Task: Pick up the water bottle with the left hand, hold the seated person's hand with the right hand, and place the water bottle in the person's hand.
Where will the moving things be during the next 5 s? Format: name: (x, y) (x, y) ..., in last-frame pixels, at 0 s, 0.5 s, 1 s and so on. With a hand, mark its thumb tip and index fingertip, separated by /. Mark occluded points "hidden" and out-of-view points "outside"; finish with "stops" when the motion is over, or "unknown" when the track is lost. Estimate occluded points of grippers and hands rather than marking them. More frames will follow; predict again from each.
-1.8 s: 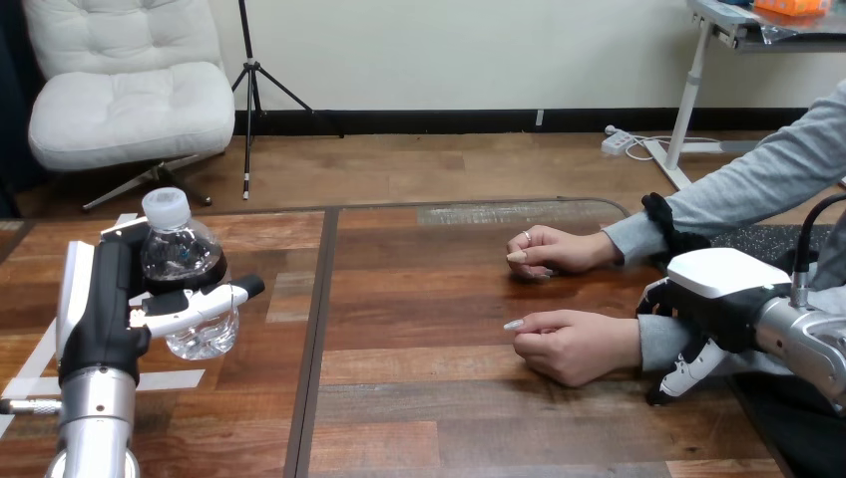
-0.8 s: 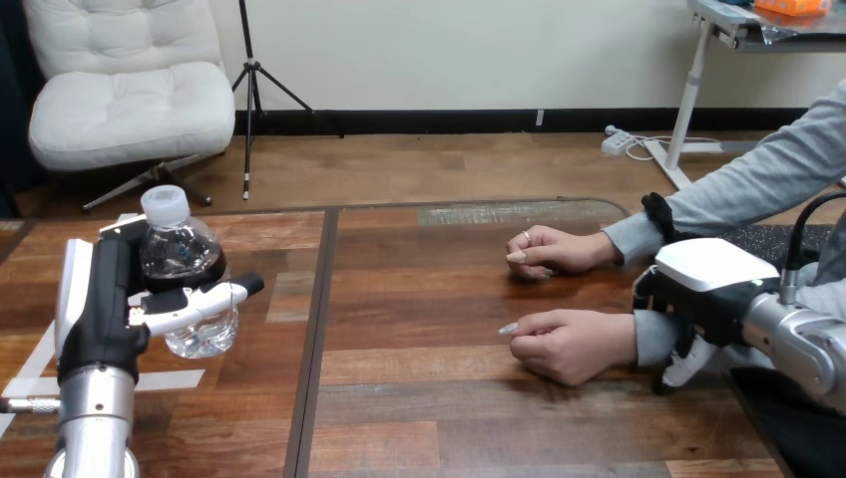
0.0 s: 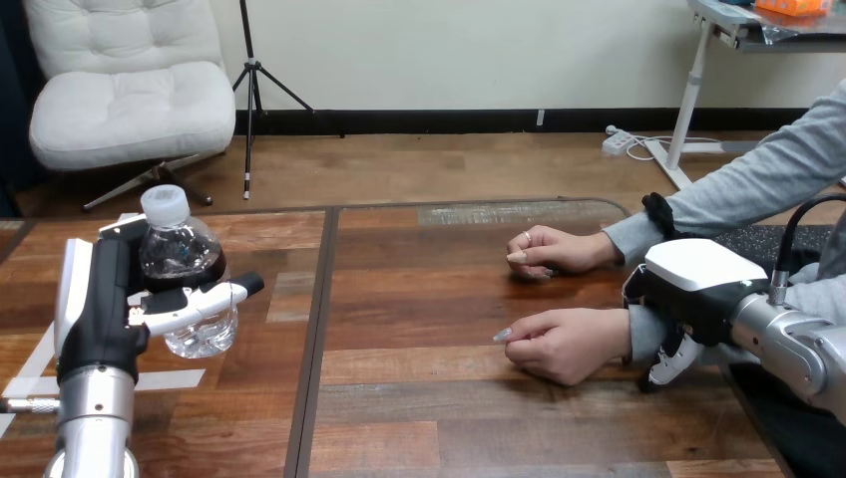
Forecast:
right robot hand: (645, 386)/(627, 301) (644, 385)/(627, 301) (644, 384)/(629, 301) (644, 383)/(631, 300) (646, 383)/(634, 299) (646, 383)/(634, 298) (645, 381)/(634, 297) (645, 380)/(635, 297) (645, 374)/(636, 291) (642, 360)/(637, 279) (638, 353)/(637, 272)
person's left hand: (496, 338)/(509, 354) (496, 338)/(509, 354) (496, 336)/(509, 353) (496, 330)/(508, 349) (498, 322)/(504, 344) (500, 318)/(498, 341) (500, 310)/(487, 340) (502, 293)/(477, 346) (502, 286)/(477, 336) (502, 274)/(473, 320) (500, 266)/(469, 310)

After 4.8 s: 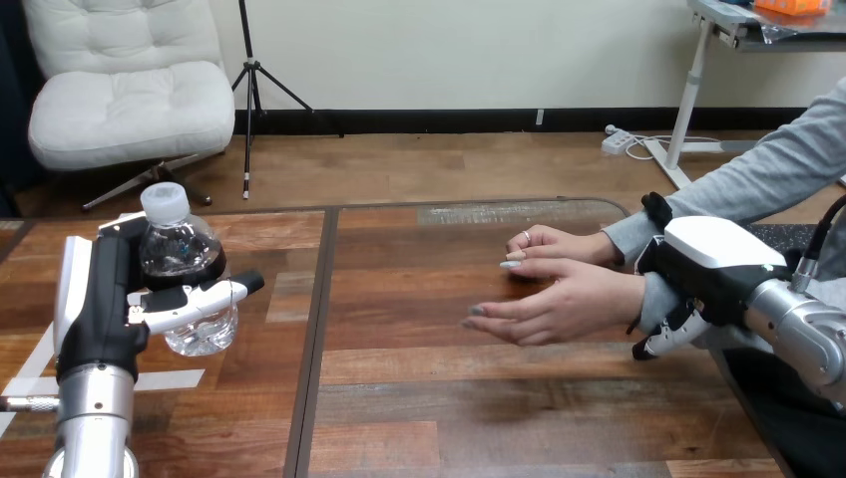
clear water bottle with black band: (184, 271) (184, 271) (185, 271) (186, 271) (193, 271) (220, 272) (254, 271) (292, 259) (321, 247) (331, 242) (332, 241)
left robot hand: (259, 279)/(198, 238) (260, 279)/(199, 238) (260, 279)/(200, 238) (262, 279)/(201, 238) (268, 280)/(208, 239) (293, 282)/(235, 241) (325, 283)/(269, 240) (362, 275)/(308, 229) (389, 266)/(337, 217) (398, 262)/(347, 212) (399, 260)/(347, 210)
right robot hand: (638, 353)/(637, 272) (636, 353)/(636, 272) (634, 353)/(634, 272) (634, 351)/(632, 272) (632, 345)/(631, 265) (631, 343)/(631, 264) (630, 342)/(630, 263) (628, 340)/(628, 261) stops
person's left hand: (501, 265)/(469, 310) (500, 267)/(469, 309) (498, 269)/(468, 308) (496, 272)/(467, 312) (496, 261)/(467, 293) (496, 261)/(467, 291) (495, 261)/(467, 291) (492, 261)/(473, 302) (490, 259)/(480, 309) stops

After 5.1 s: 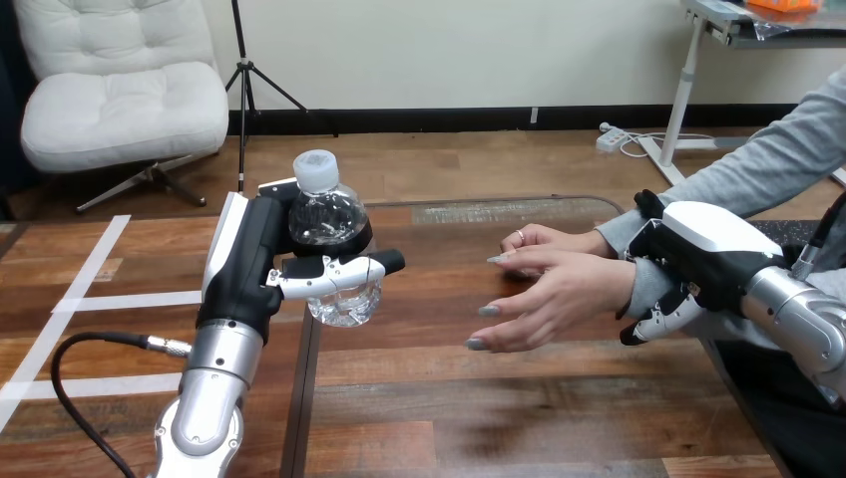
clear water bottle with black band: (332, 240) (333, 241) (340, 242) (353, 243) (366, 244) (385, 246) (406, 249) (429, 251) (442, 254) stops
left robot hand: (399, 260)/(348, 210) (402, 261)/(350, 211) (408, 261)/(357, 212) (421, 261)/(370, 214) (434, 261)/(383, 216) (452, 263)/(402, 219) (471, 265)/(423, 223) (496, 268)/(445, 224) (507, 272)/(458, 227) stops
right robot hand: (625, 337)/(627, 256) (623, 336)/(625, 255) (619, 335)/(622, 254) (615, 333)/(618, 253) (610, 332)/(614, 251) (605, 331)/(609, 250) (599, 331)/(603, 250) (593, 330)/(596, 248) (589, 330)/(591, 248) (585, 330)/(586, 249) (581, 331)/(582, 251)
person's left hand: (488, 260)/(478, 312) (485, 262)/(474, 311) (482, 263)/(470, 310) (478, 263)/(464, 310) (474, 263)/(458, 310) (471, 264)/(456, 315) (468, 266)/(454, 320) (466, 268)/(449, 320) (463, 269)/(446, 323) stops

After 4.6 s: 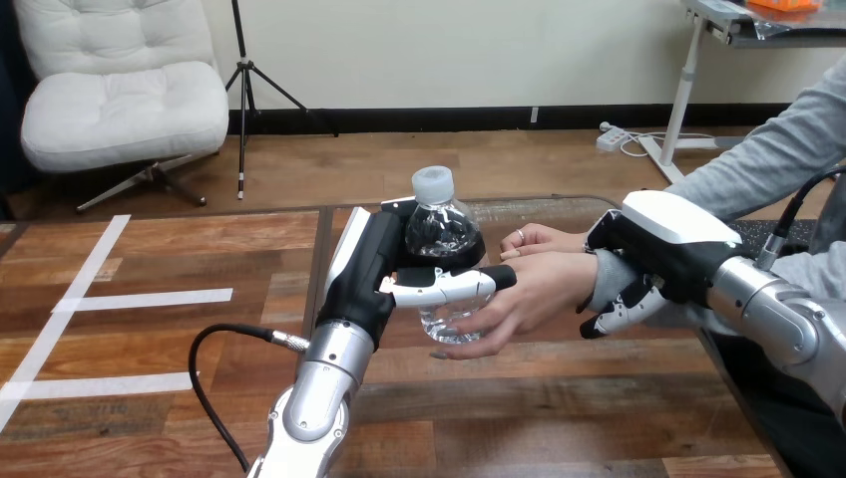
clear water bottle with black band: (446, 257) (447, 257) (451, 255) (452, 252) (453, 251) (453, 252) (452, 254) (457, 258) stops
left robot hand: (512, 276)/(461, 230) (513, 276)/(463, 230) (516, 272)/(465, 226) (518, 272)/(467, 223) (519, 271)/(468, 222) (519, 272)/(468, 223) (516, 274)/(468, 226) (518, 281)/(474, 228) (521, 271)/(484, 215) (522, 248)/(494, 193) (488, 214)/(465, 169)

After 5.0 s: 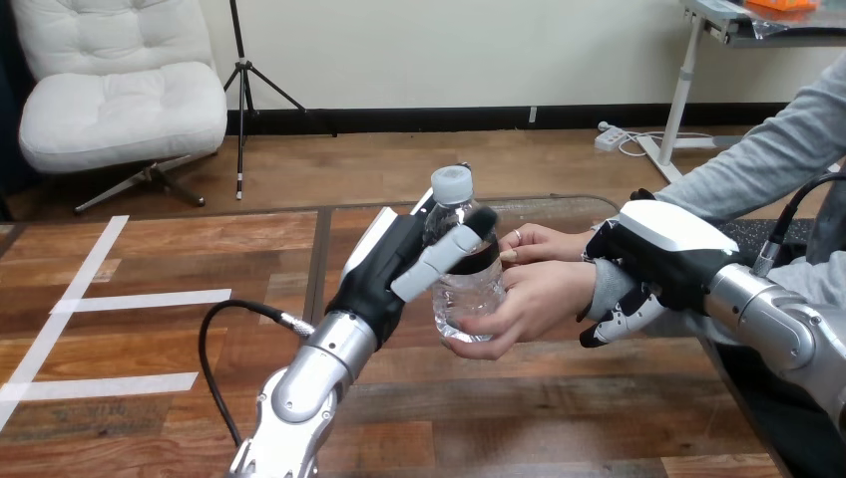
clear water bottle with black band: (463, 256) (463, 256) (463, 256) (466, 254) (472, 253) (478, 259) (482, 262) (483, 264) (485, 265) (492, 268) (502, 273)
left robot hand: (488, 214)/(465, 169) (461, 201)/(451, 164) (431, 194)/(429, 152) (370, 186)/(382, 140) (302, 186)/(324, 145) (248, 197)/(275, 159) (221, 207)/(253, 169) (213, 214)/(249, 175) (205, 221)/(245, 181) (200, 225)/(241, 184) (196, 225)/(238, 185)
right robot hand: (584, 339)/(584, 260) (584, 339)/(584, 260) (585, 339)/(585, 260) (587, 338)/(588, 259) (585, 336)/(586, 259) (578, 333)/(575, 264) (570, 319)/(568, 254) (562, 299)/(563, 236) (554, 279)/(558, 217) (573, 255)/(556, 200) (608, 228)/(556, 185)
person's left hand: (471, 275)/(457, 322) (471, 275)/(456, 321) (471, 275)/(457, 320) (473, 273)/(455, 316) (479, 273)/(455, 312) (488, 280)/(465, 317) (493, 284)/(468, 319) (494, 286)/(466, 317) (495, 288)/(465, 316) (500, 294)/(468, 319) (508, 302)/(475, 324)
person's right hand: (501, 256)/(508, 256) (501, 256)/(508, 256) (502, 256)/(508, 256) (503, 256)/(509, 256) (505, 255)/(511, 256) (508, 256)/(512, 256) (509, 256)/(513, 256) (510, 257)/(514, 257) (510, 257)/(515, 257) (514, 257)/(518, 256) (519, 256)/(523, 253)

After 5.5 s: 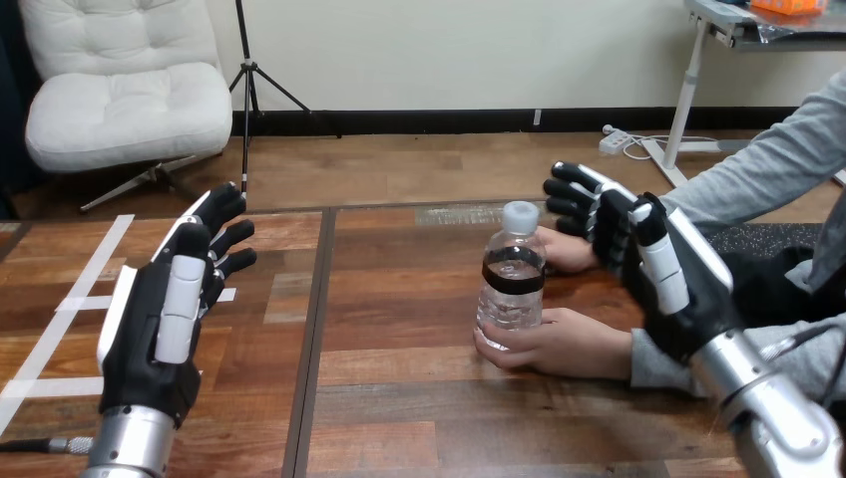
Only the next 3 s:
left robot hand: (192, 226)/(234, 186) (189, 244)/(228, 203) (188, 257)/(226, 214) (196, 250)/(239, 199) (205, 243)/(251, 185) (201, 244)/(248, 190) (202, 245)/(249, 193)
right robot hand: (644, 202)/(555, 169) (647, 202)/(555, 182) (657, 202)/(558, 187) (696, 200)/(573, 162) (735, 198)/(588, 137) (745, 206)/(598, 138) (740, 215)/(597, 146)
person's left hand: (516, 310)/(481, 329) (516, 310)/(479, 328) (516, 310)/(478, 326) (516, 308)/(479, 321) (516, 305)/(481, 315) stops
person's right hand: (525, 255)/(527, 251) (528, 256)/(530, 252) (530, 257)/(531, 252) (531, 257)/(531, 253) (531, 257)/(530, 253) (513, 255)/(512, 259) (471, 248)/(474, 274)

